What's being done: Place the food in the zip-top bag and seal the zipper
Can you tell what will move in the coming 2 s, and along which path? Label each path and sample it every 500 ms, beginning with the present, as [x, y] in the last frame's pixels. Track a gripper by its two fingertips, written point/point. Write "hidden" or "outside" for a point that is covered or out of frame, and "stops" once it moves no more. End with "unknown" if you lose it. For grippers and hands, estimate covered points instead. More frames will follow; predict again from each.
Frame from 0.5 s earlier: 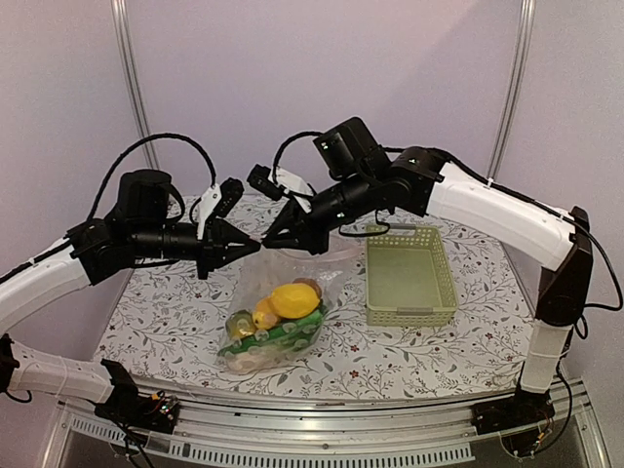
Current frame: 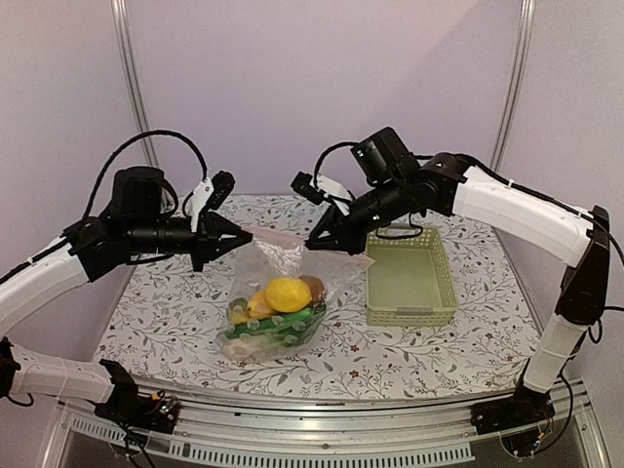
clear zip-top bag filled with food: [282, 294] [285, 291] [287, 287] [289, 271] [292, 202]
robot's left gripper: [250, 236]/[250, 236] [246, 232]/[246, 232] [251, 228]/[251, 228] [253, 212]/[253, 212] [254, 167]/[256, 169]
robot's right gripper: [311, 244]/[312, 243] [348, 251]/[349, 250] [370, 255]/[370, 254] [361, 233]/[361, 232] [347, 171]/[348, 170]

